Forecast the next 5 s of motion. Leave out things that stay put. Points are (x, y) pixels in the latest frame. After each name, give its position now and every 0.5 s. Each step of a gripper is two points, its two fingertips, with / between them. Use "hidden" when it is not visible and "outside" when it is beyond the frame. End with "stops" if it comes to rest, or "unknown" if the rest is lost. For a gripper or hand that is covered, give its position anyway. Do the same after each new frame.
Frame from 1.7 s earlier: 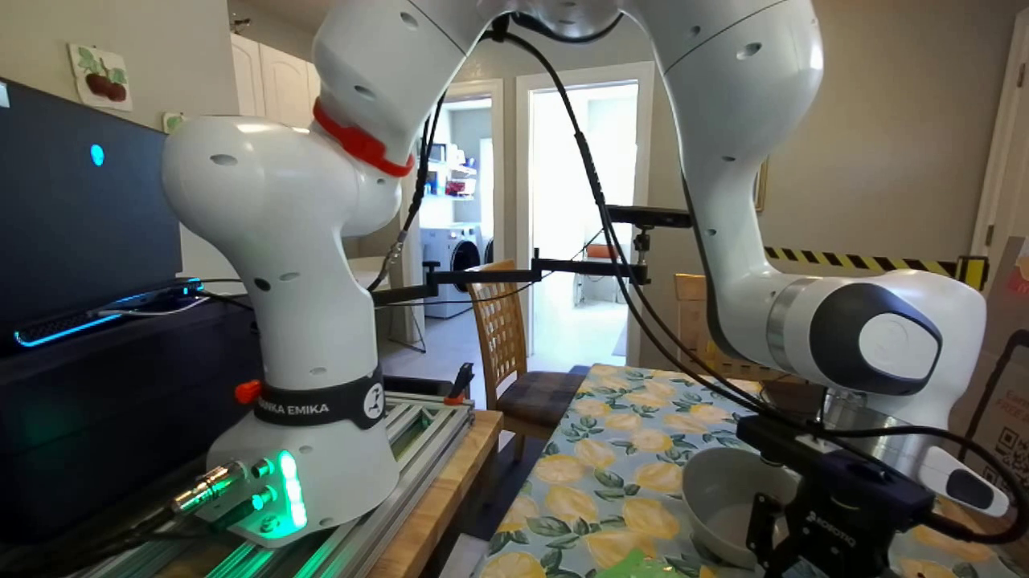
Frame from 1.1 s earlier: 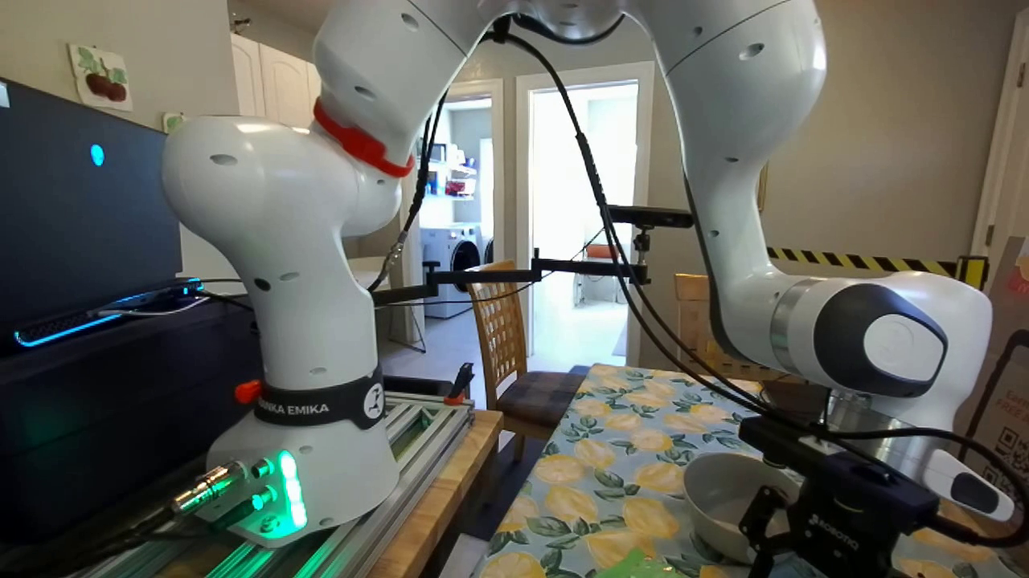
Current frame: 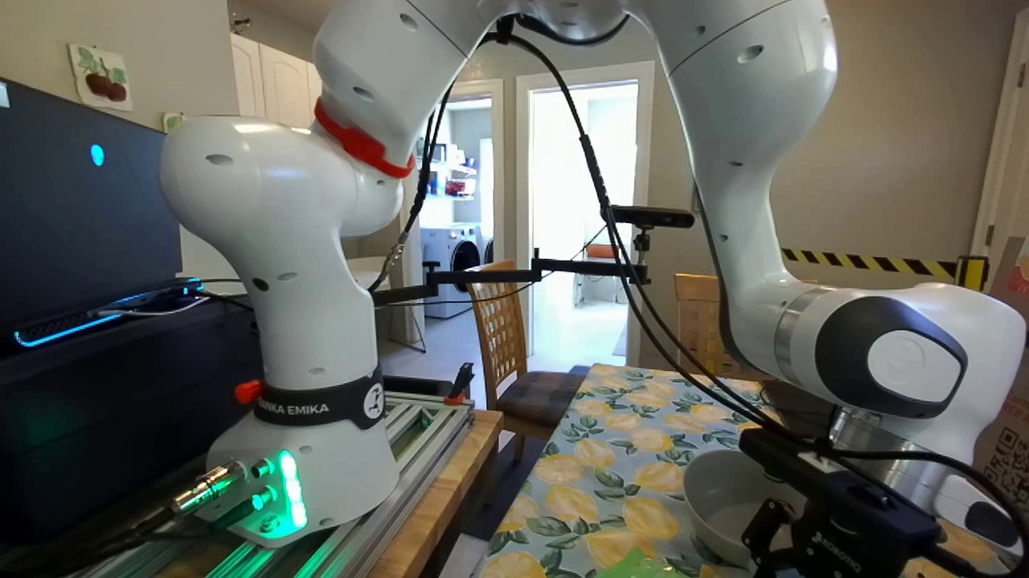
metal spoon: hidden hidden hidden hidden hidden hidden hidden hidden hidden (795, 561) (776, 540)
gripper: outside outside outside outside outside outside outside outside outside (817, 574)/(798, 562) (798, 550)/(780, 540)

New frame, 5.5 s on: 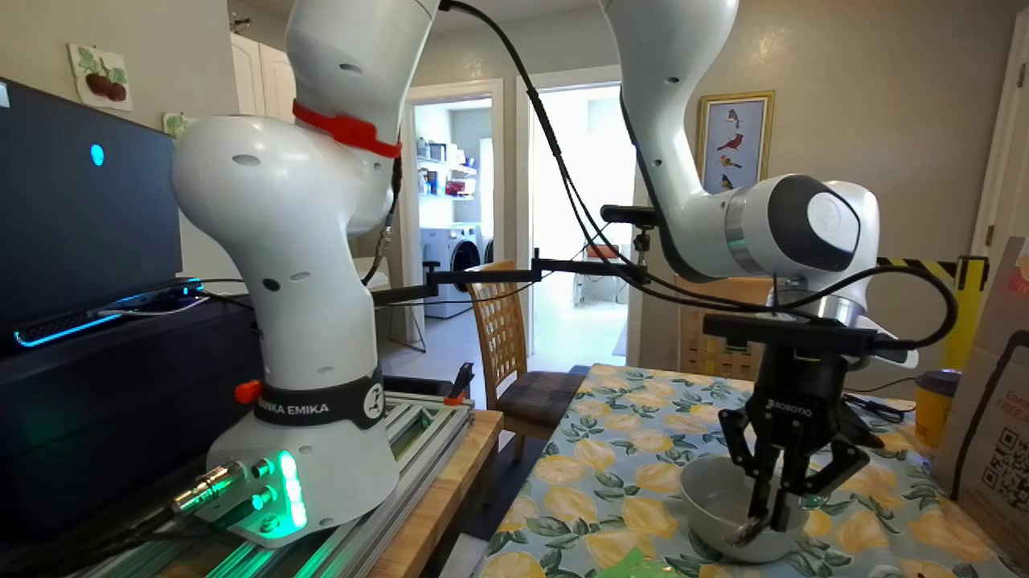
metal spoon: (762, 523) (746, 513) (736, 501) (748, 497) (755, 496) (759, 493) (762, 494) (747, 493) stops
green spiky ball: hidden hidden hidden hidden (711, 509) (760, 518) (722, 516) (735, 517) stops
gripper: (780, 531)/(762, 523) (761, 521)/(744, 513) (745, 512)/(728, 505) (753, 506)/(735, 497) (764, 503)/(746, 495) (772, 495)/(754, 488) (775, 496)/(757, 489) (760, 495)/(743, 487) (751, 486)/(735, 479) (762, 488)/(746, 480) (758, 492)/(741, 485)

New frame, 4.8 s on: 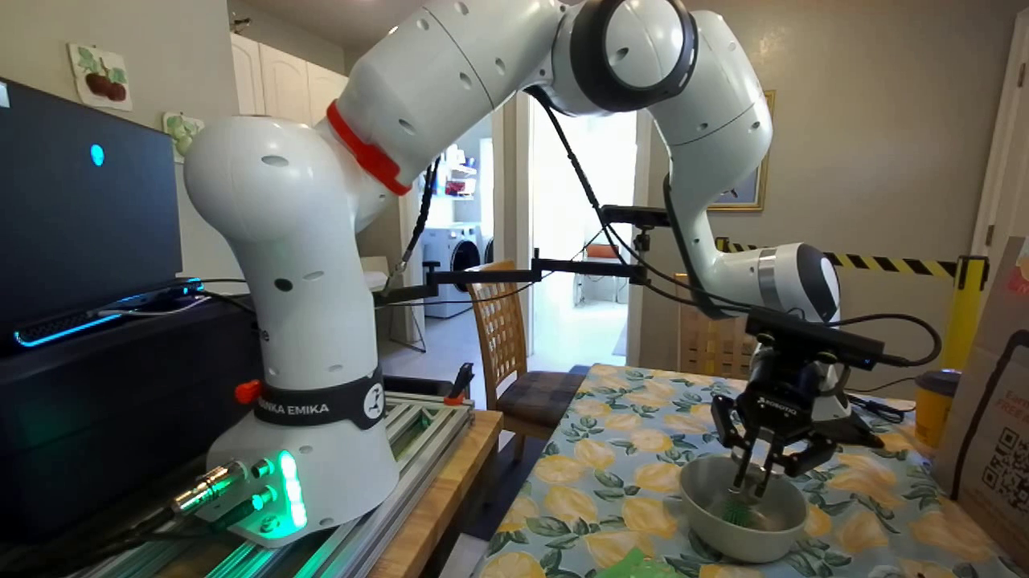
green spiky ball: (736, 515) (735, 515) (735, 514) (732, 511) (732, 511) (727, 510) (727, 505) (727, 506) (721, 502) stops

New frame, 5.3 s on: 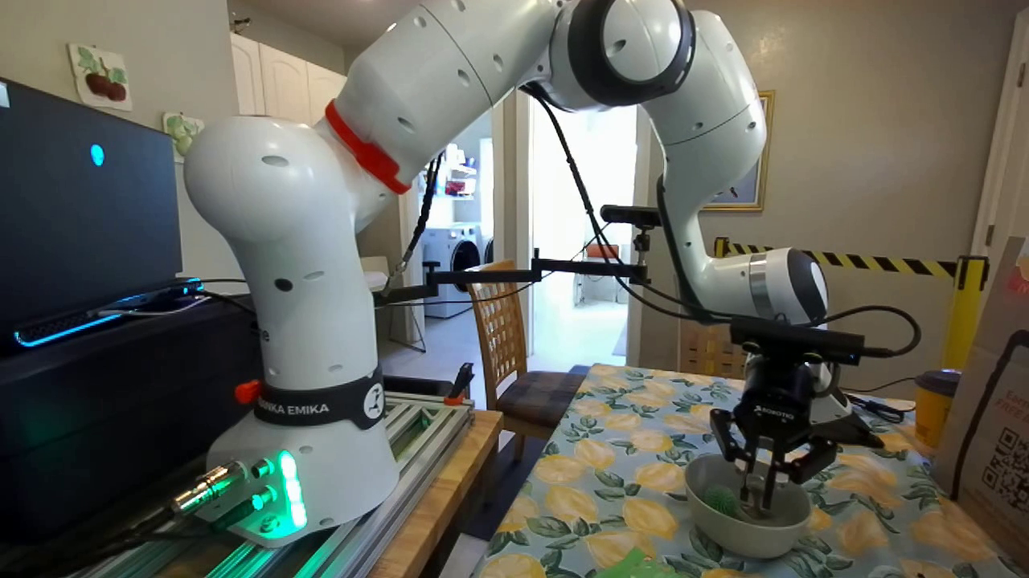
metal spoon: (754, 504) (746, 504) (741, 503) (746, 503) (751, 505) (752, 505) (756, 503) (759, 501) (763, 495) (757, 473) (751, 465)
gripper: (768, 503)/(751, 497) (761, 504)/(744, 497) (752, 499)/(736, 493) (759, 500)/(742, 494) (767, 507)/(750, 500) (762, 497)/(745, 491) (761, 490)/(744, 484) (772, 498)/(756, 493) (776, 497)/(760, 492) (771, 473)/(755, 469) (753, 464)/(737, 459)

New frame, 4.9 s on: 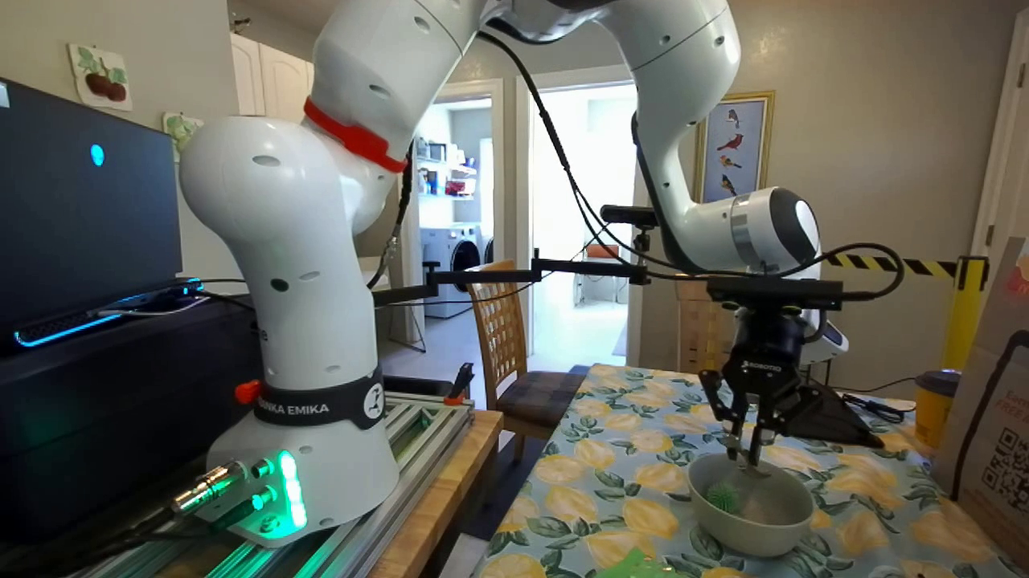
metal spoon: (746, 461) (768, 484) (794, 528) hidden hidden hidden hidden hidden hidden hidden hidden
gripper: (756, 462)/(739, 458) (769, 489)/(753, 484) (775, 549)/(761, 540) outside outside outside outside outside outside outside outside/(721, 539)

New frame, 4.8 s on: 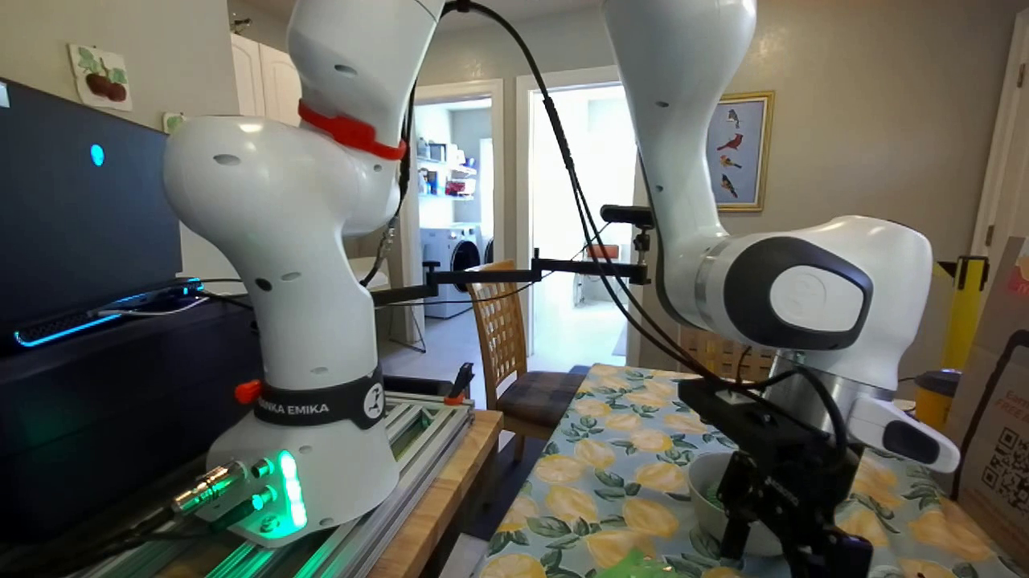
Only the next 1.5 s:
gripper: outside/(733, 563) (780, 564)/(719, 511) (787, 521)/(726, 479) (756, 512)/(704, 465)

